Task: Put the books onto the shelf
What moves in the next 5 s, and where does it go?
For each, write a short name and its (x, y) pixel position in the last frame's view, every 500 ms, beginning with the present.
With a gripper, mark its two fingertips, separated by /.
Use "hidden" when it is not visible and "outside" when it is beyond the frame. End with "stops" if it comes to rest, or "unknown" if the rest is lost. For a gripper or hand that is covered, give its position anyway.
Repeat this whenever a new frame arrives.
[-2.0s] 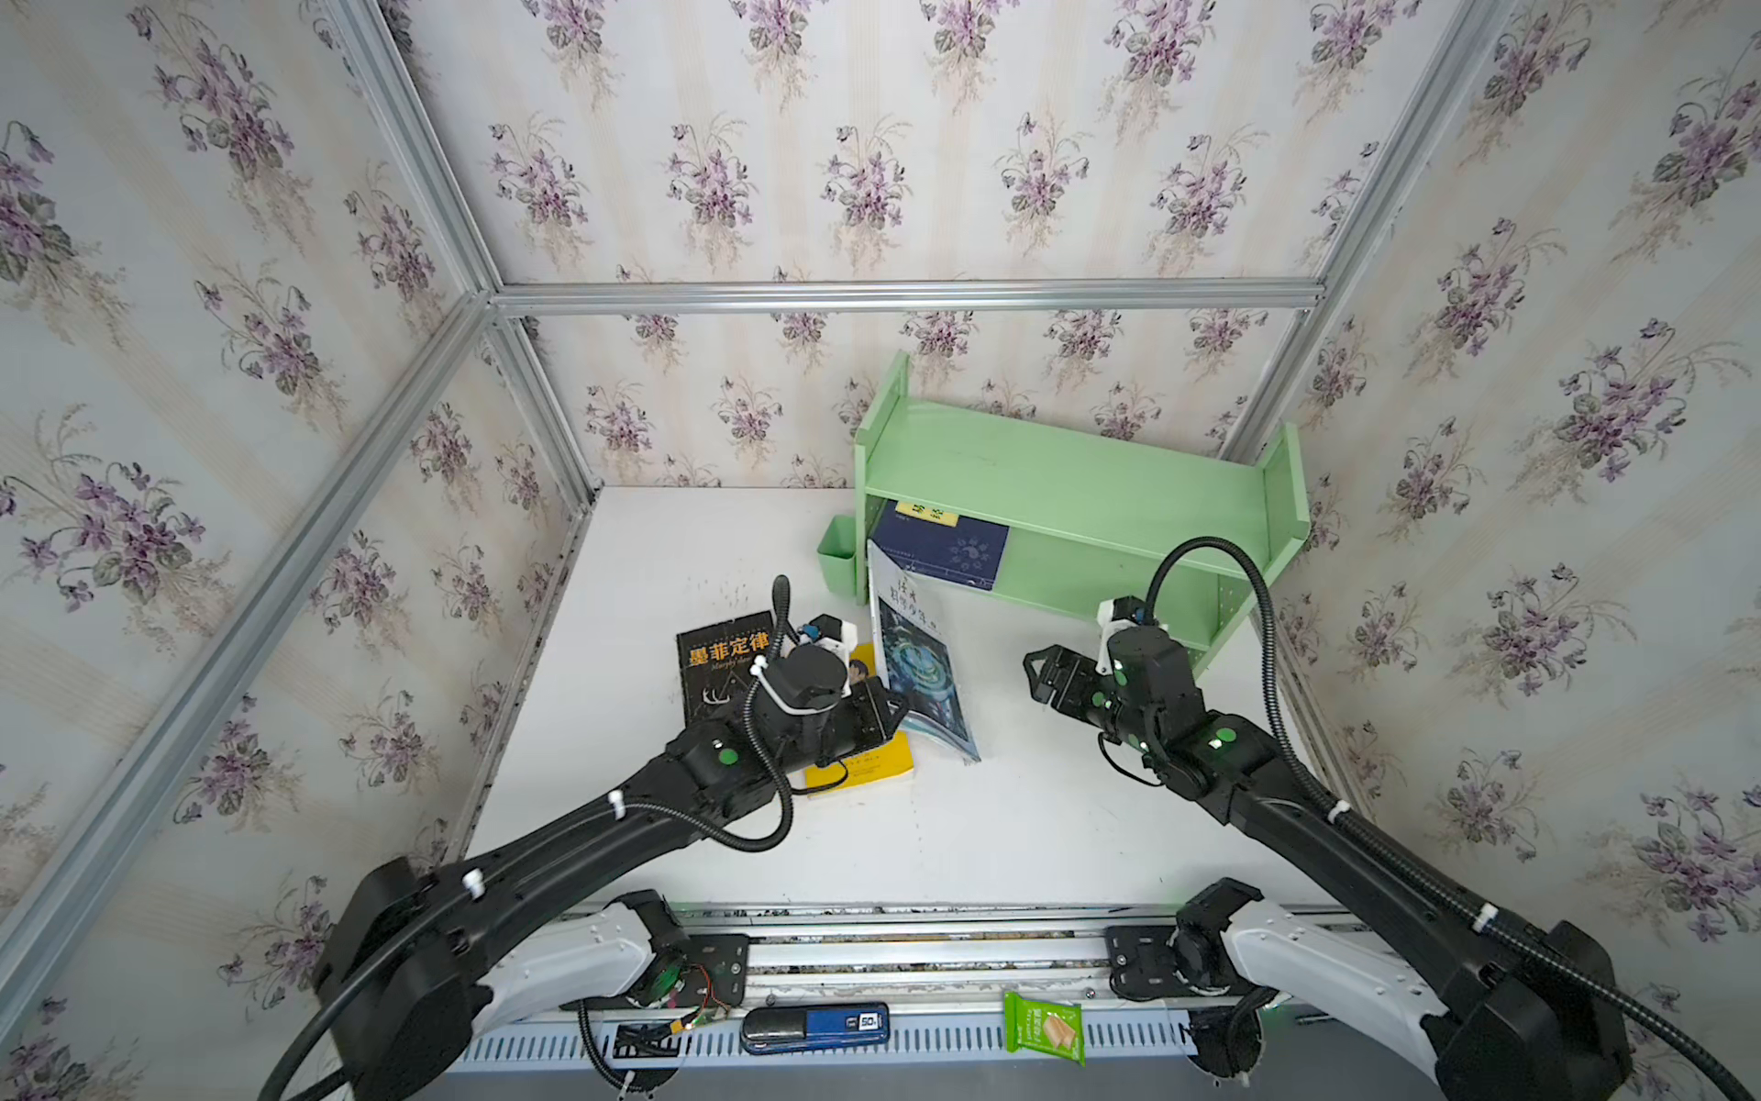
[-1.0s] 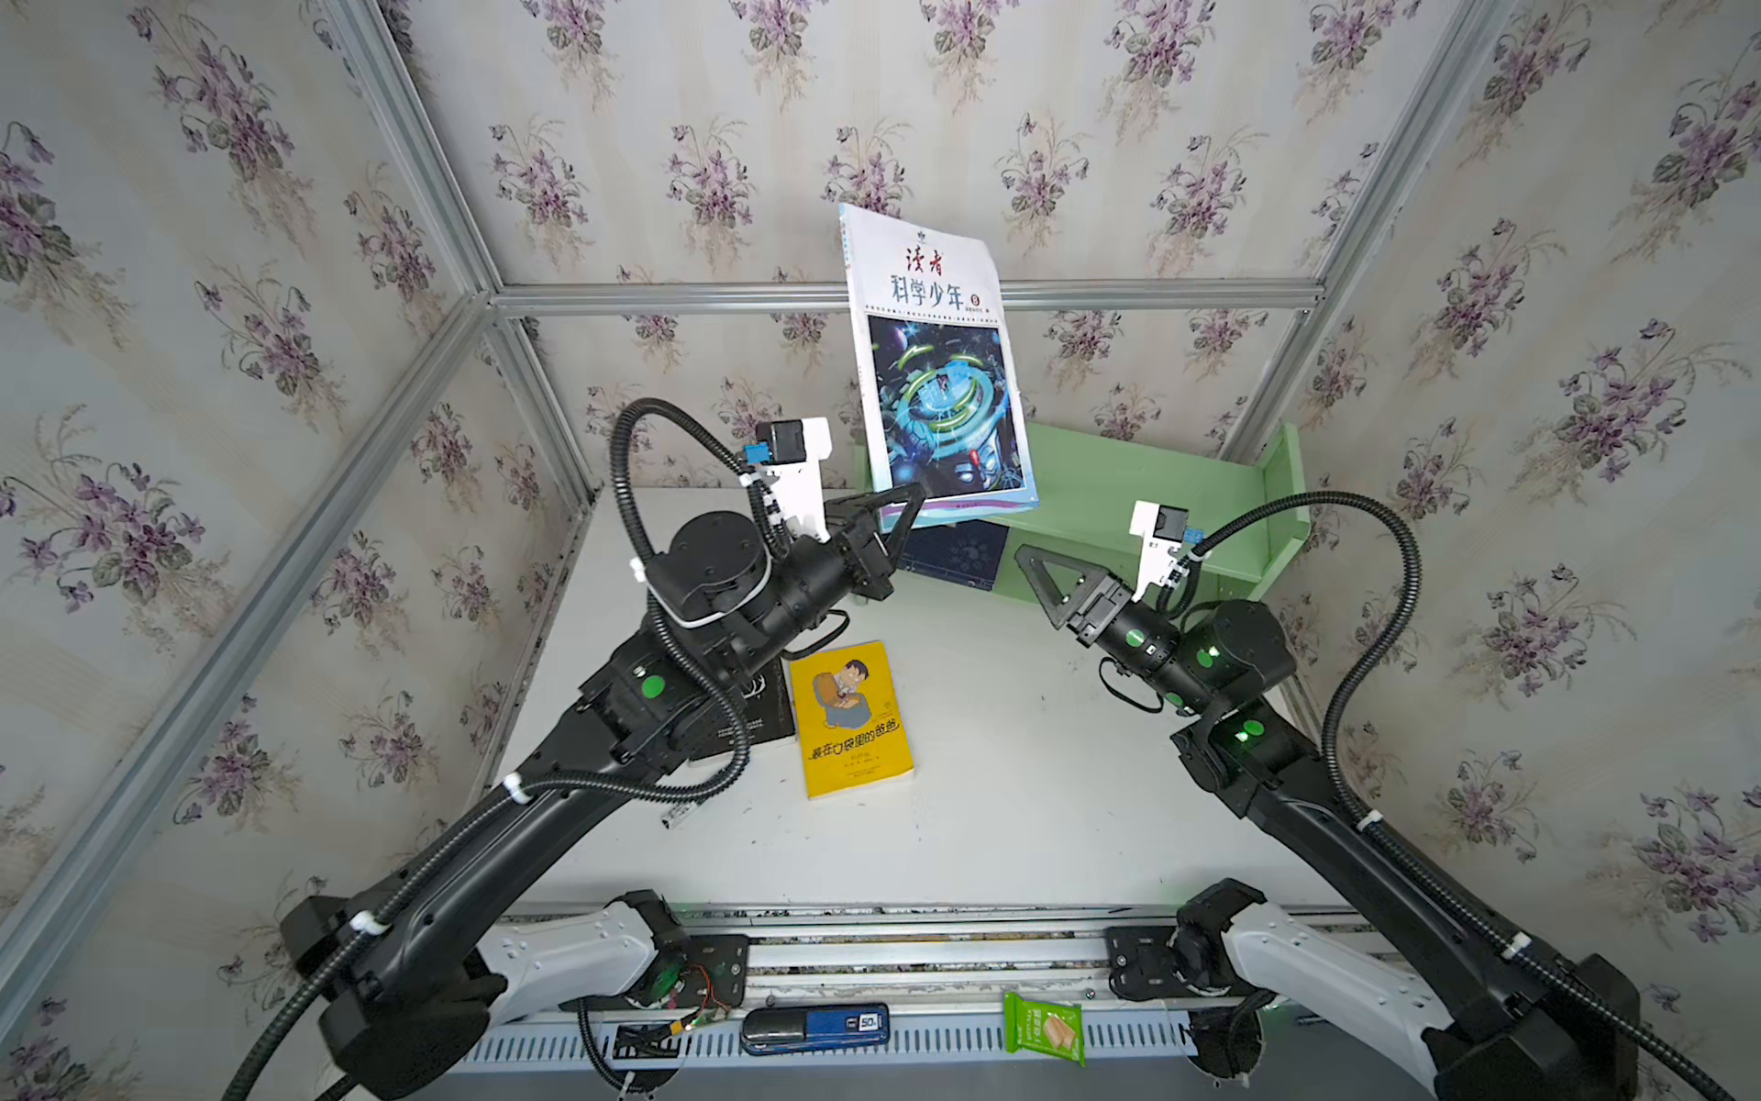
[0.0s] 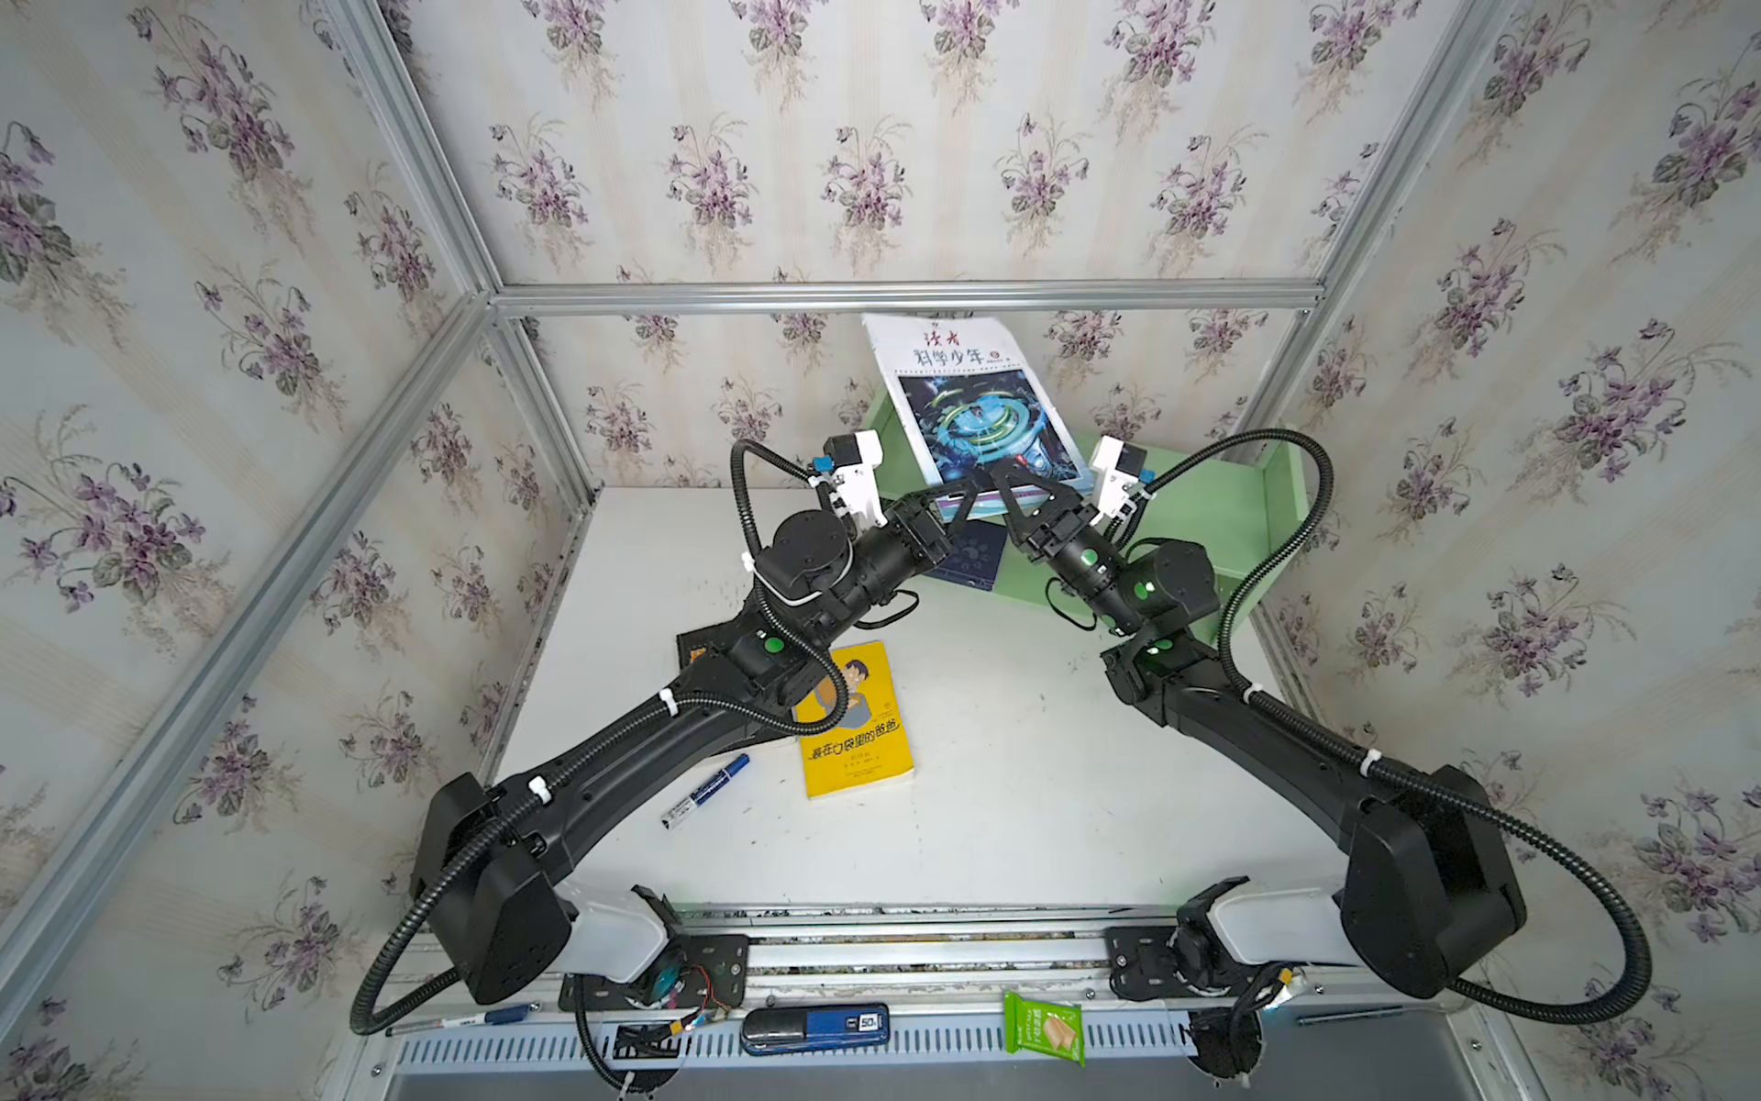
white and blue science magazine: (977, 413) (1024, 459) (1037, 493) (1014, 498) (999, 488) (991, 471) (982, 471) (985, 462) stops
robot's left gripper: (968, 487)/(975, 483) (927, 510)/(952, 493) (921, 539)/(950, 516) (958, 526)/(961, 520) (944, 506)/(945, 503) (955, 492)/(955, 489) (953, 491)/(954, 487) (899, 526)/(922, 480) (826, 568)/(861, 526) (845, 532)/(887, 495) (874, 537)/(906, 493)
robot's right gripper: (998, 466)/(995, 472) (1057, 484)/(1057, 488) (1079, 516)/(1078, 522) (1071, 520)/(1069, 527) (1071, 527)/(1073, 551) (1052, 541)/(1054, 557) (1056, 522)/(1057, 530) (1068, 501)/(1068, 506) stops

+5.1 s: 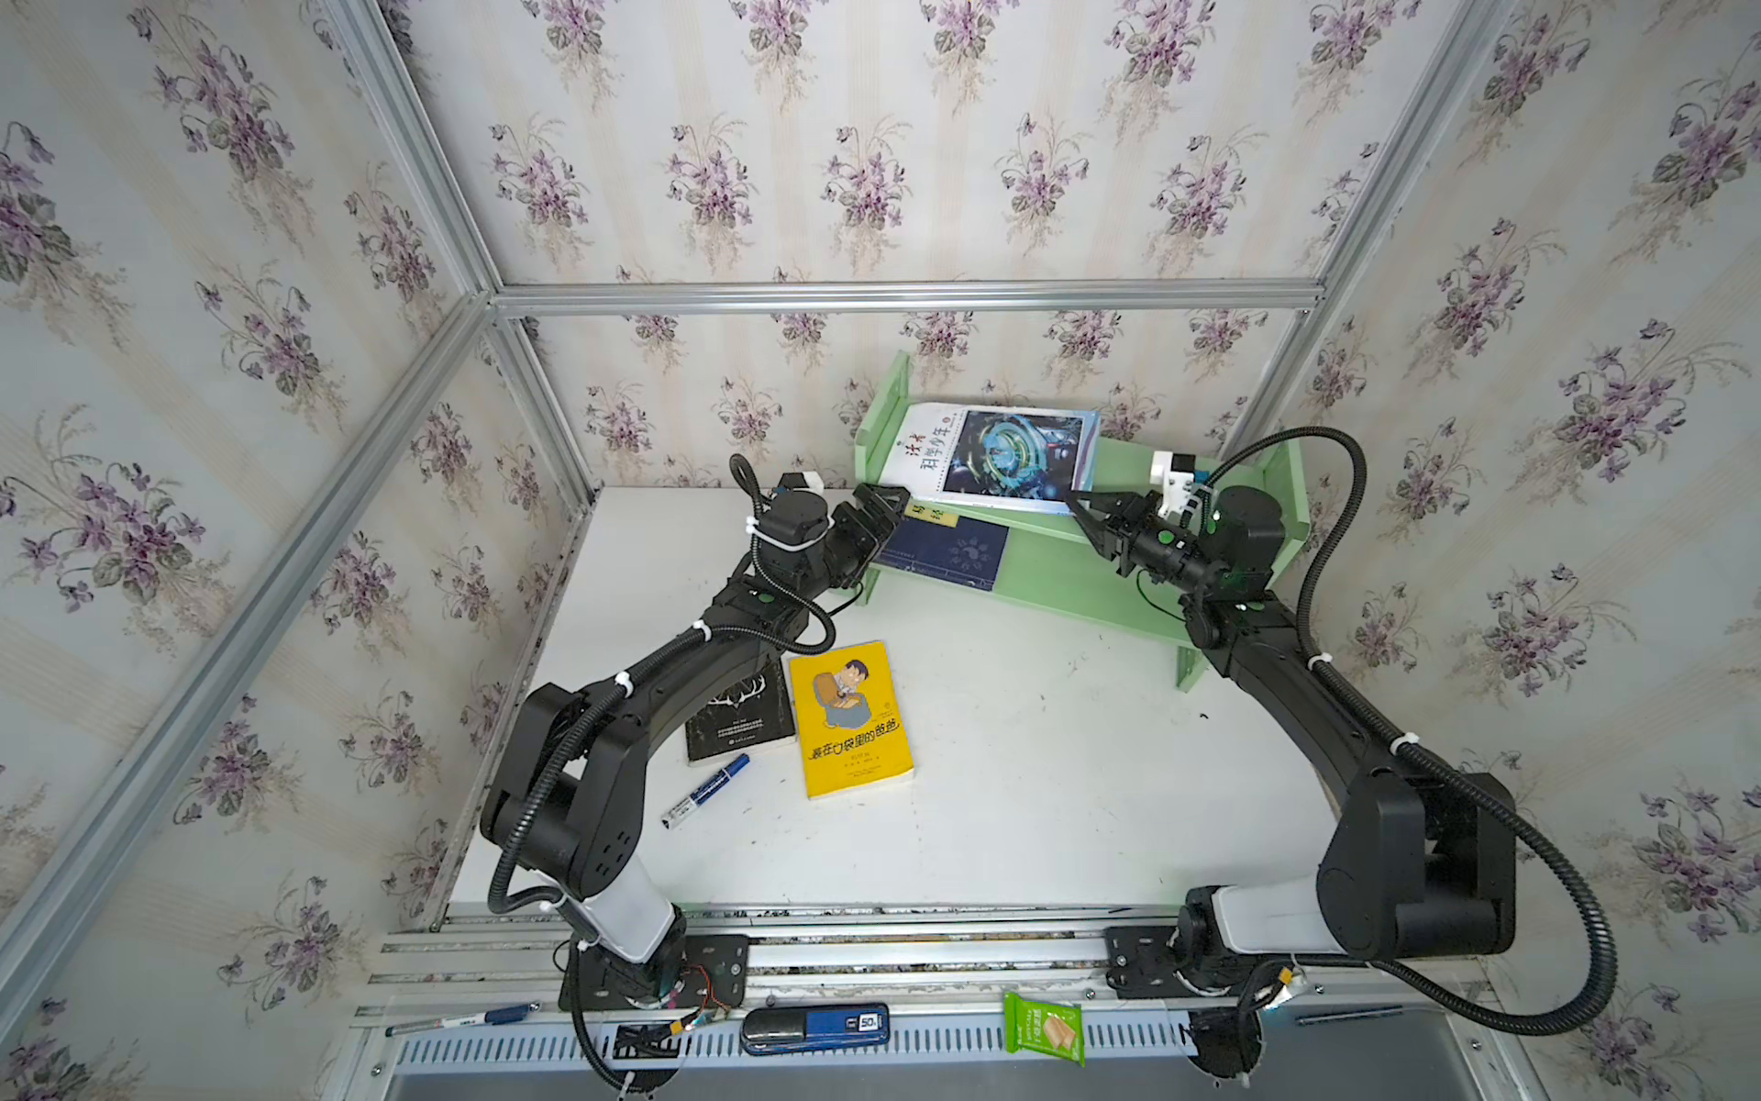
robot's left gripper: (875, 535)/(905, 491) (879, 527)/(903, 480) (871, 523)/(892, 474) (882, 516)/(901, 466) (888, 515)/(902, 471) (886, 515)/(900, 474) (886, 516)/(901, 474) (886, 520)/(901, 475) (883, 512)/(899, 462) (835, 548)/(861, 510) (766, 709)/(817, 678)
robot's right gripper: (1068, 496)/(1068, 500) (1068, 494)/(1068, 497) (1069, 491)/(1069, 494) (1068, 494)/(1069, 497) (1068, 499)/(1069, 502) (1075, 491)/(1087, 511) (1084, 502)/(1091, 511) (1091, 494)/(1107, 510) (1093, 505)/(1111, 519) (1061, 521)/(1087, 530) (947, 675)/(982, 668)

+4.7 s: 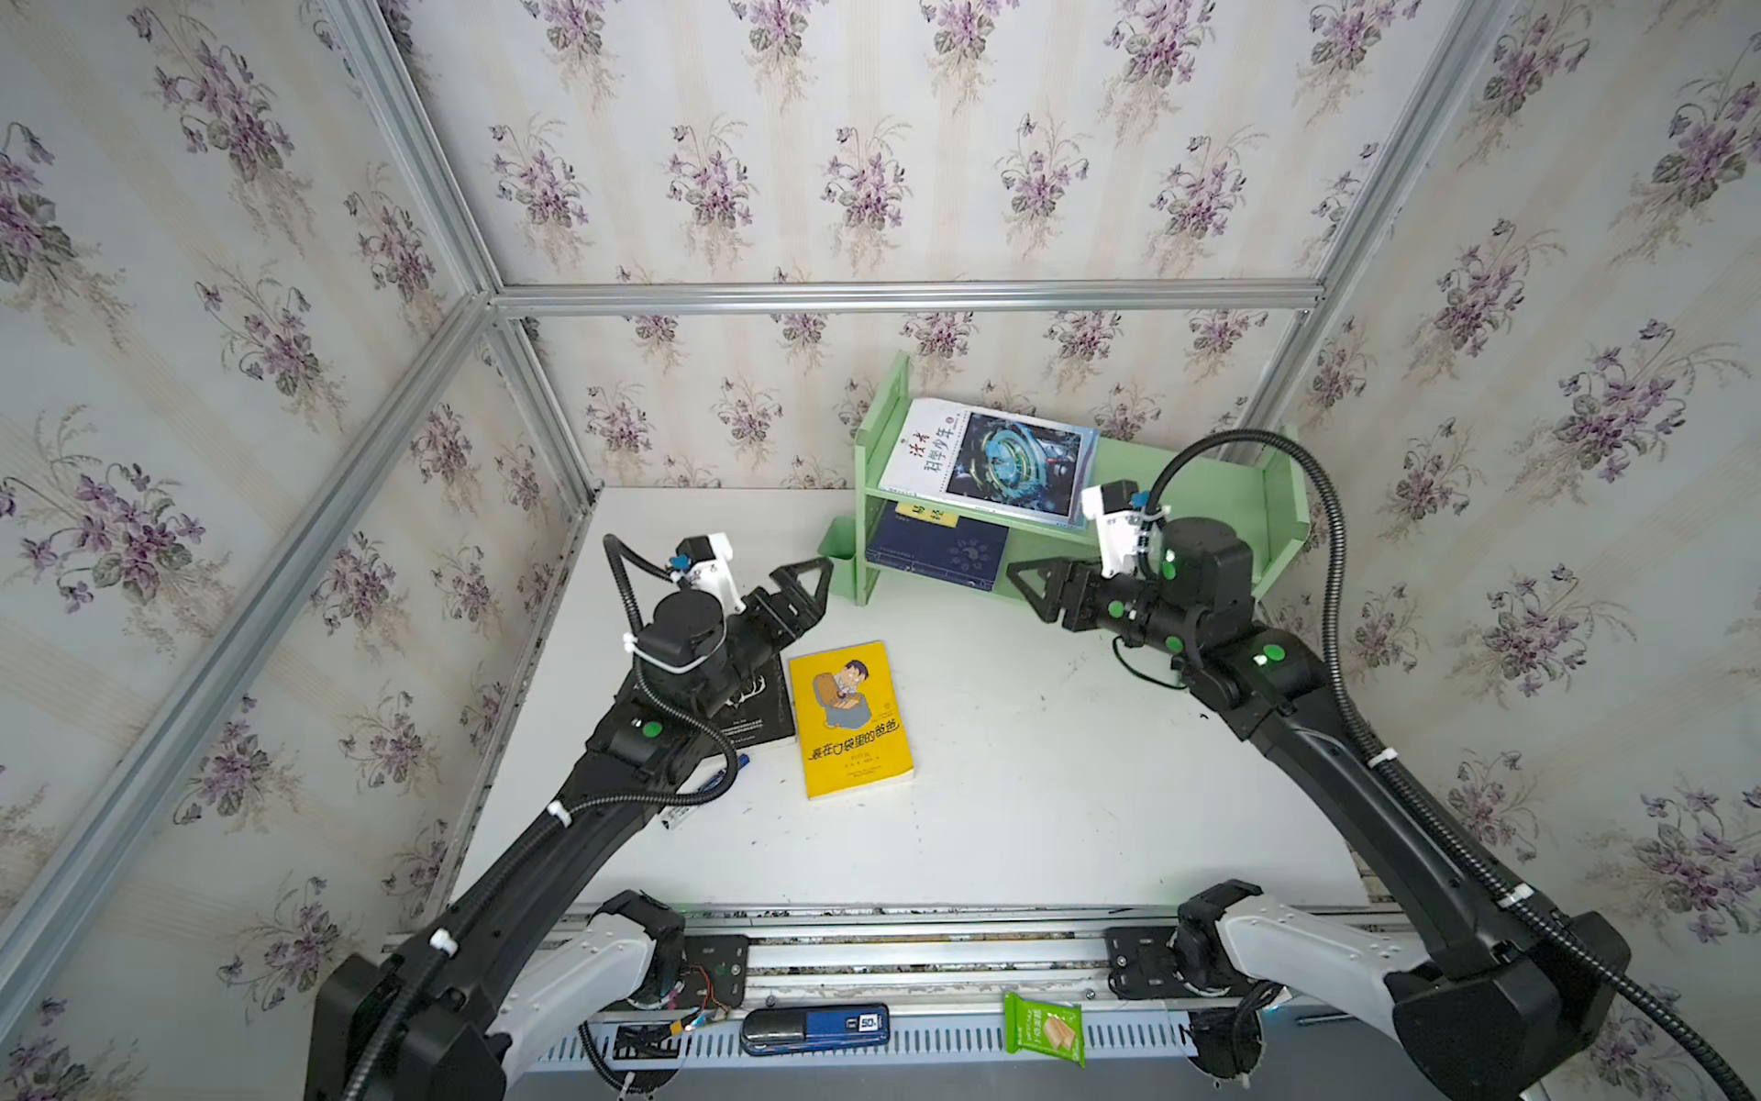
yellow book with cartoon cover: (850, 718) (850, 718) (850, 718) (855, 703) (852, 692) (850, 695) (855, 683) (840, 634) (864, 503) (916, 435) (919, 432)
robot's left gripper: (787, 593)/(828, 562) (767, 744)/(818, 713) (789, 761)/(837, 730) (816, 738)/(855, 708) (843, 710)/(863, 678) (846, 723)/(857, 706) (843, 719)/(849, 714) (817, 672)/(824, 672) (841, 547)/(845, 547) (905, 478)/(908, 475) (912, 478)/(914, 475)
robot's right gripper: (1010, 567)/(1041, 567) (927, 701)/(964, 693) (889, 708)/(924, 703) (879, 698)/(899, 697) (871, 700)/(889, 700) (877, 706)/(895, 706) (884, 695)/(914, 694) (928, 592)/(972, 576) (973, 593)/(993, 577) (959, 553)/(953, 539) (967, 504)/(967, 501)

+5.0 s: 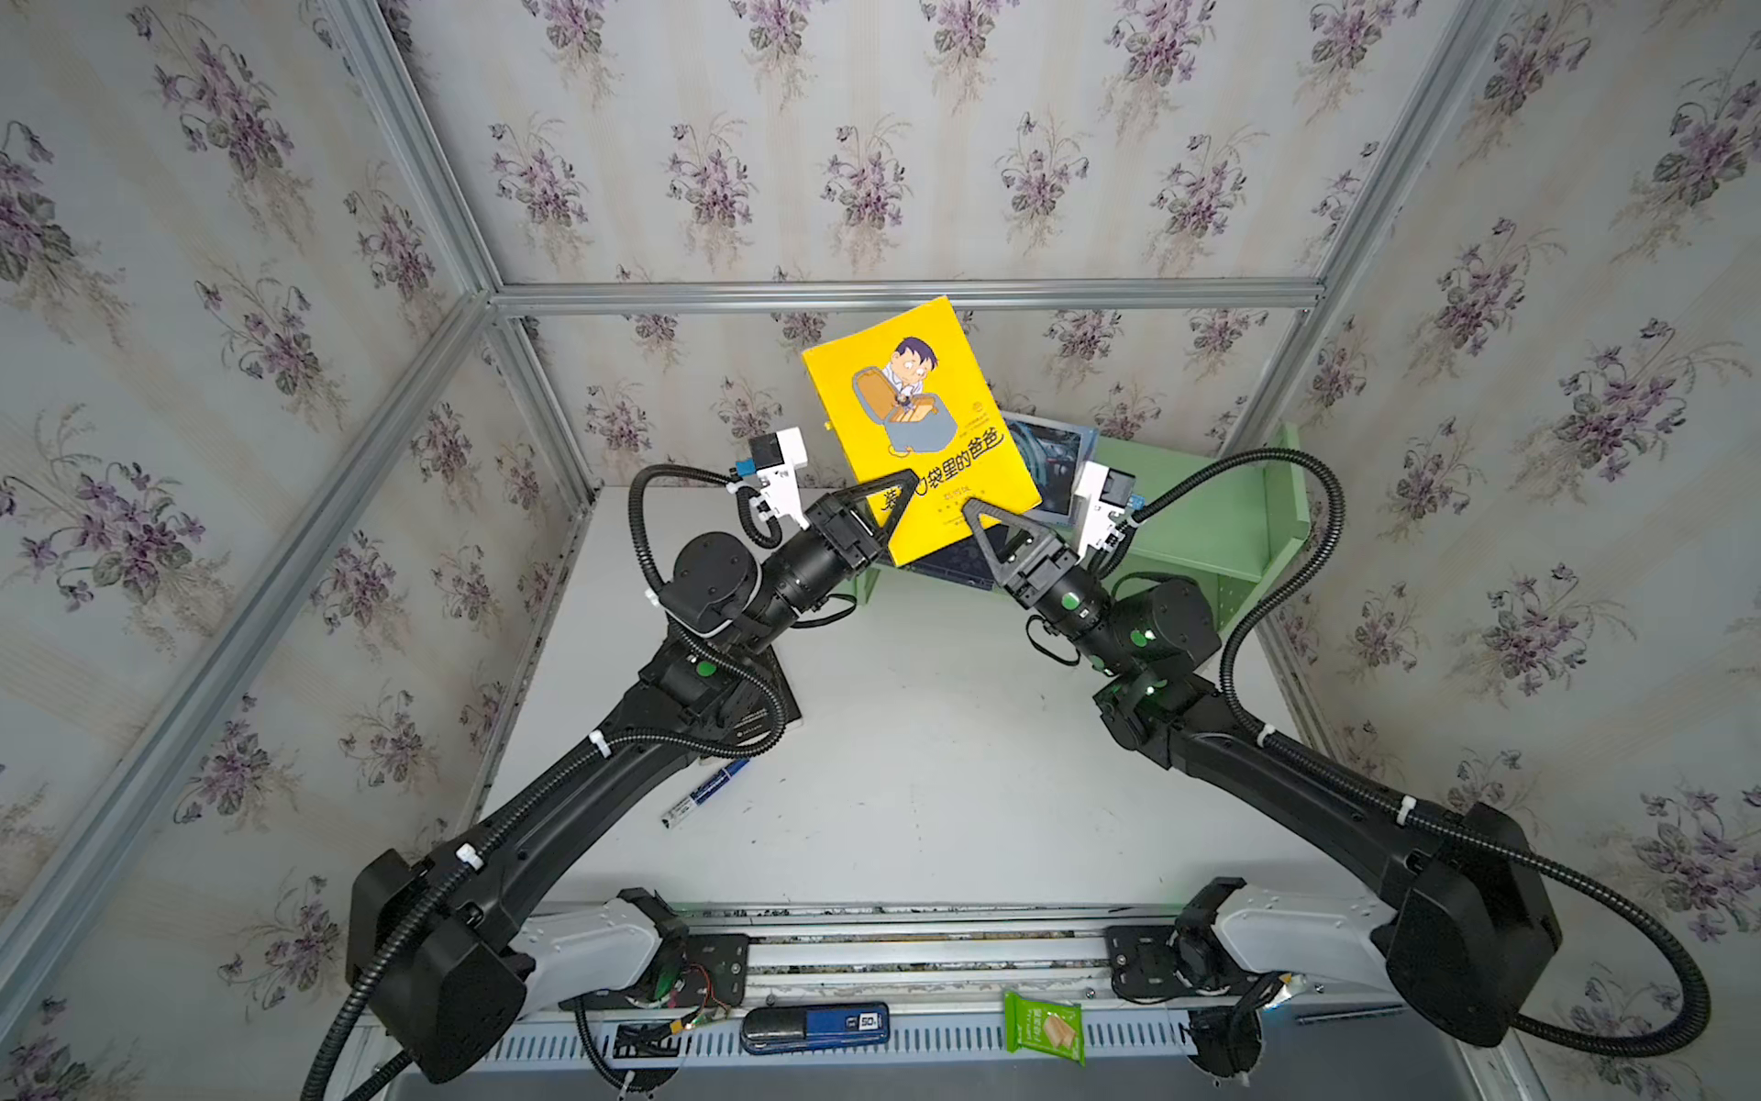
yellow book with cartoon cover: (919, 432) (955, 432) (979, 458) (986, 472) (966, 470) (963, 454) (974, 448) stops
robot's left gripper: (912, 478)/(914, 475) (893, 486)/(911, 466) (889, 490)/(911, 486) (910, 491)/(923, 488) (915, 486)/(917, 483) (921, 464)/(922, 460) (932, 469)/(934, 464) (925, 470)/(936, 445) (809, 497)/(821, 466) (795, 528)/(807, 491) (807, 534)/(816, 495)
robot's right gripper: (967, 504)/(967, 501) (999, 488)/(999, 489) (1062, 506)/(1058, 509) (1049, 512)/(1044, 514) (1062, 499)/(1052, 507) (1034, 542)/(1037, 557) (1027, 512)/(1030, 523) (1030, 500)/(1031, 503) (1039, 468)/(1043, 472) (1026, 466)/(1031, 472) (1023, 467)/(1028, 473)

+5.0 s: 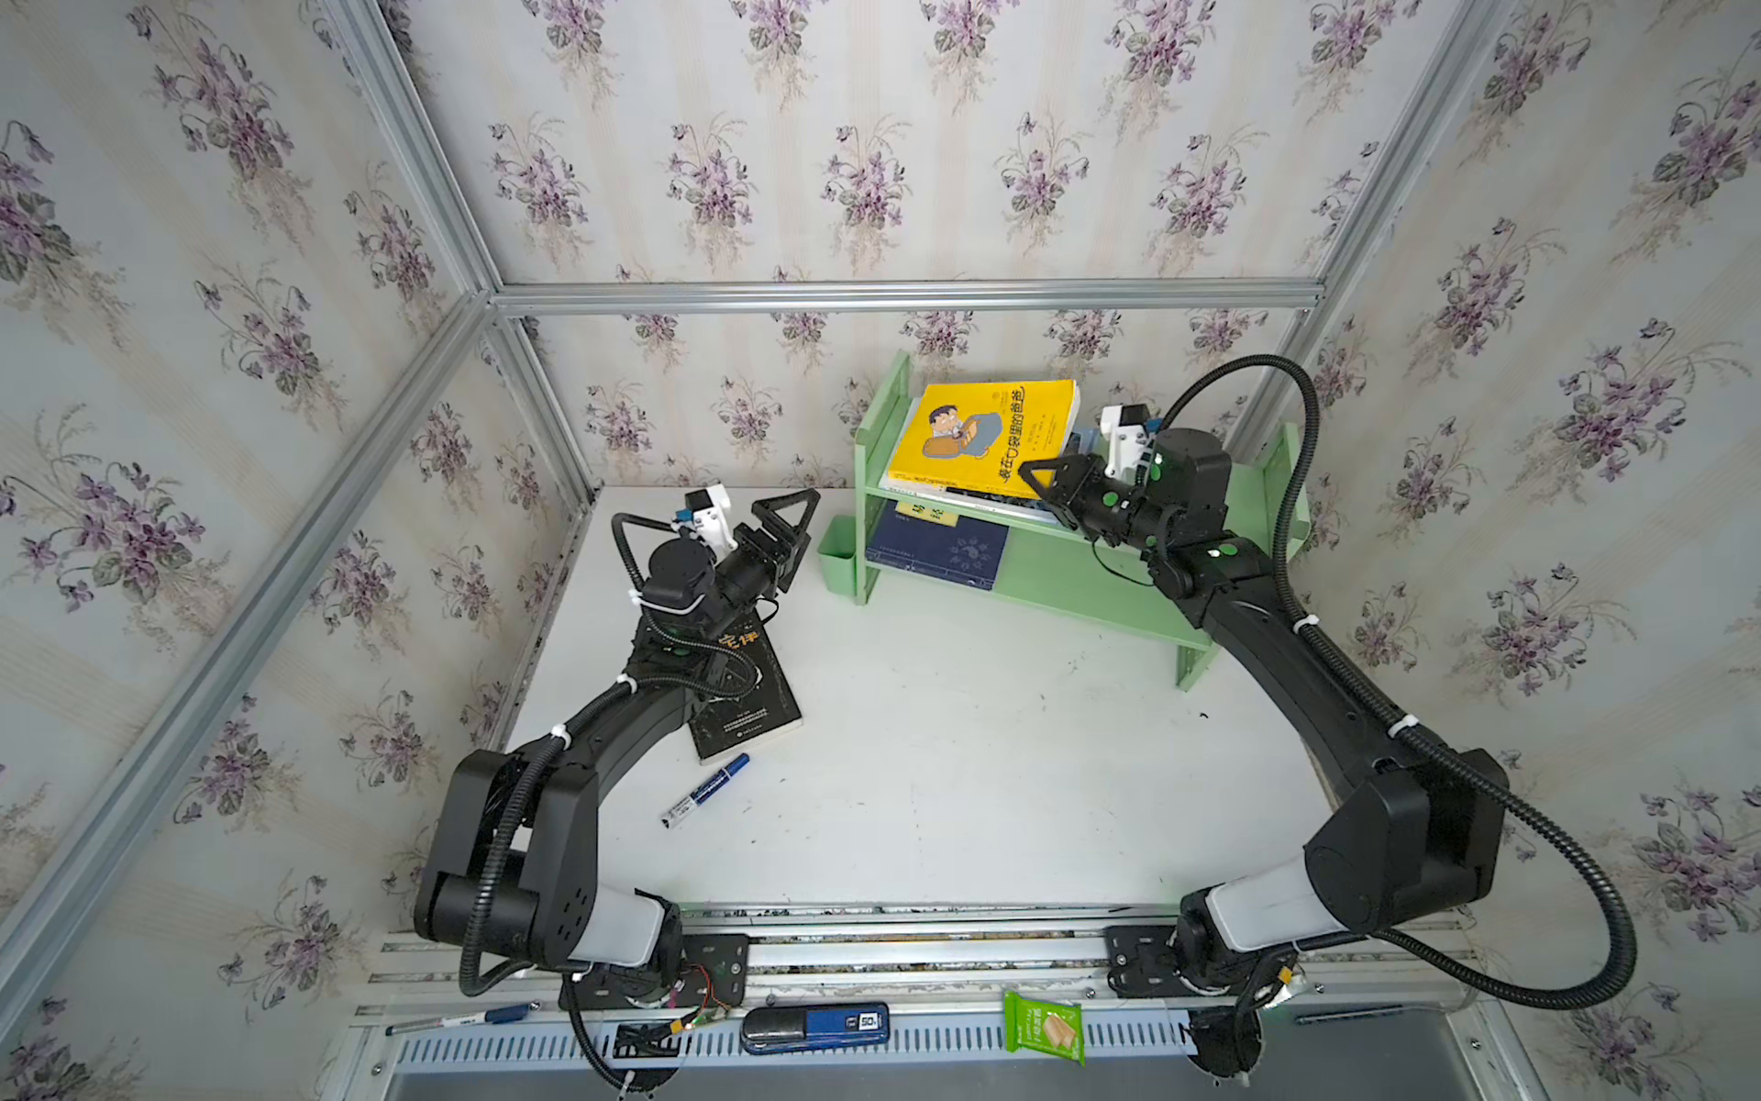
robot's left gripper: (807, 534)/(816, 495) (810, 531)/(819, 493) (821, 529)/(830, 491) (846, 526)/(857, 488) (858, 513)/(870, 475) (870, 513)/(884, 473) (878, 505)/(893, 468) (892, 496)/(906, 460) stops

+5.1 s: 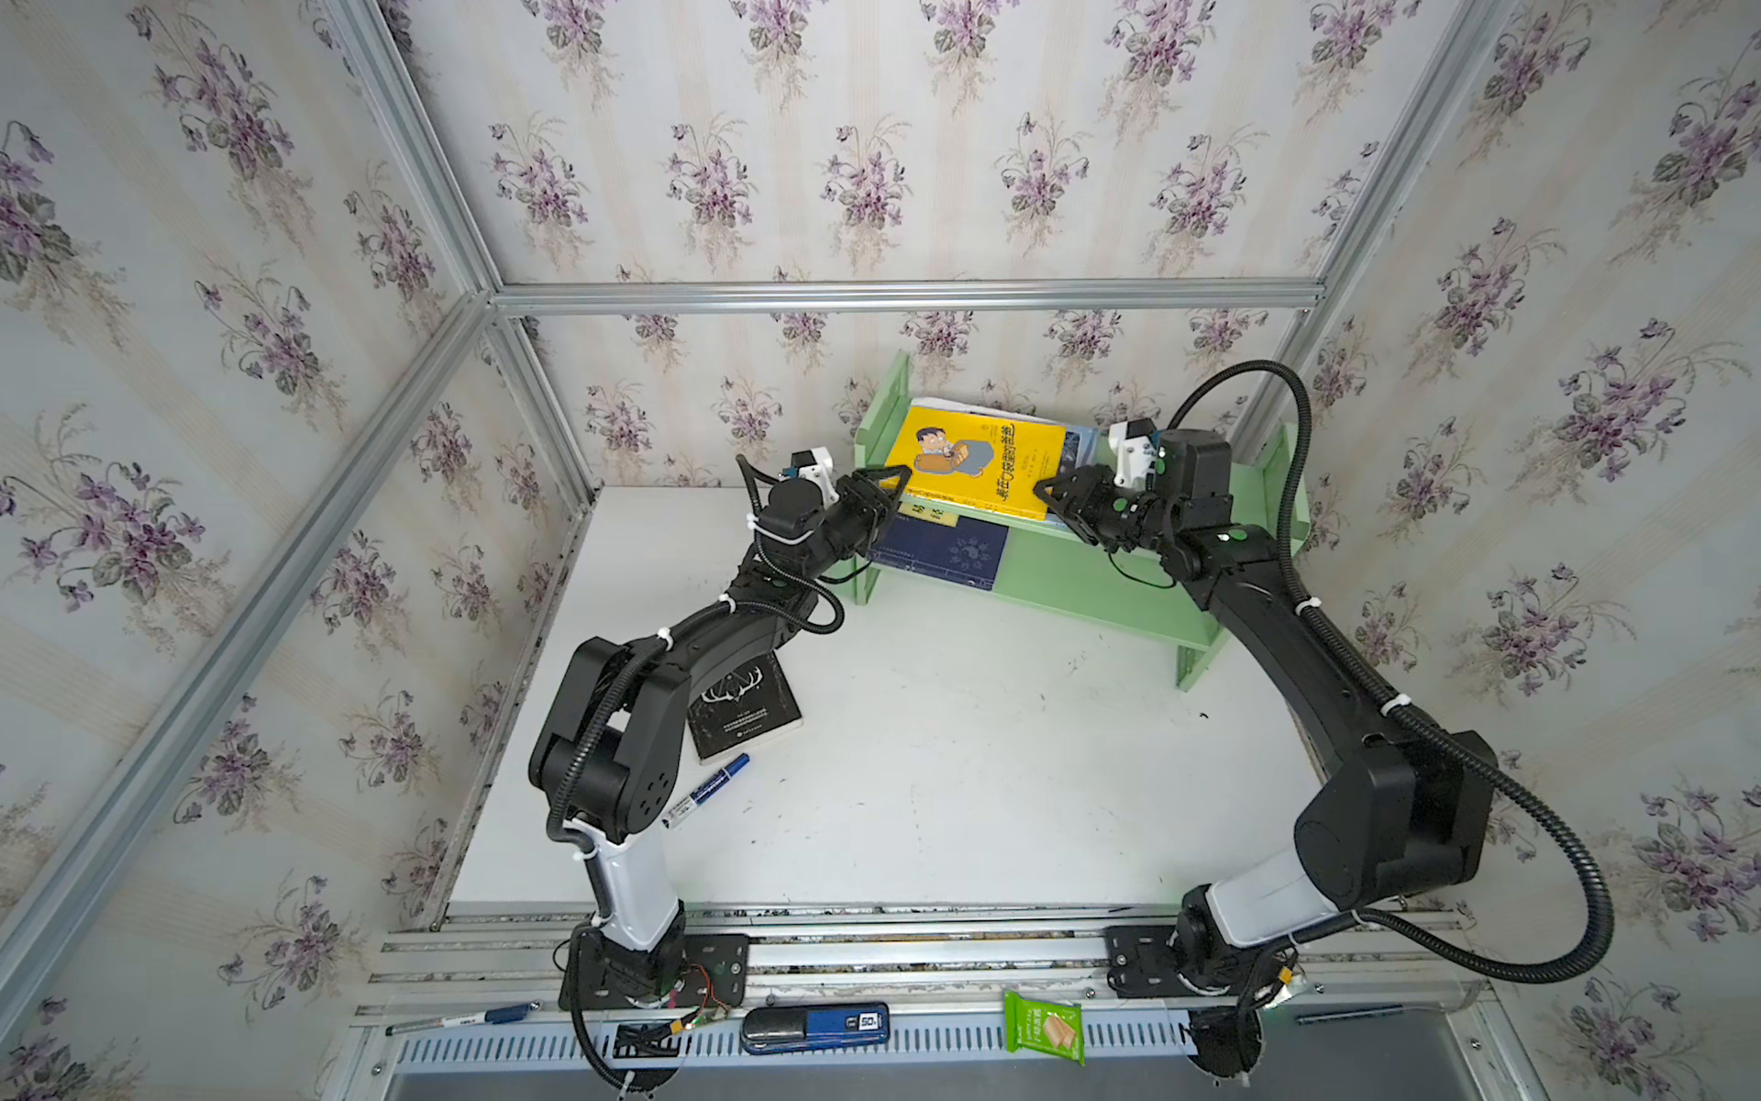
black book with orange title: (729, 680) (729, 680) (729, 680) (729, 680) (729, 680) (729, 680) (729, 680) (729, 680) (732, 678) (748, 672) (805, 677)
robot's left gripper: (901, 489)/(907, 471) (902, 490)/(907, 471) (902, 491)/(907, 472) (902, 493)/(908, 472) (907, 500)/(915, 471) (876, 532)/(895, 497) (723, 631)/(766, 594) (681, 709)/(722, 660) (677, 721)/(718, 672) (692, 698)/(732, 654) (754, 693)/(796, 660)
robot's right gripper: (1037, 485)/(1048, 498) (1042, 487)/(1049, 495) (1040, 485)/(1048, 494) (1039, 482)/(1050, 493) (1046, 478)/(1063, 494) (1058, 468)/(1086, 483) (984, 553)/(1026, 550) (858, 652)/(906, 637) (783, 685)/(826, 671) (768, 683)/(809, 673) (817, 685)/(850, 679)

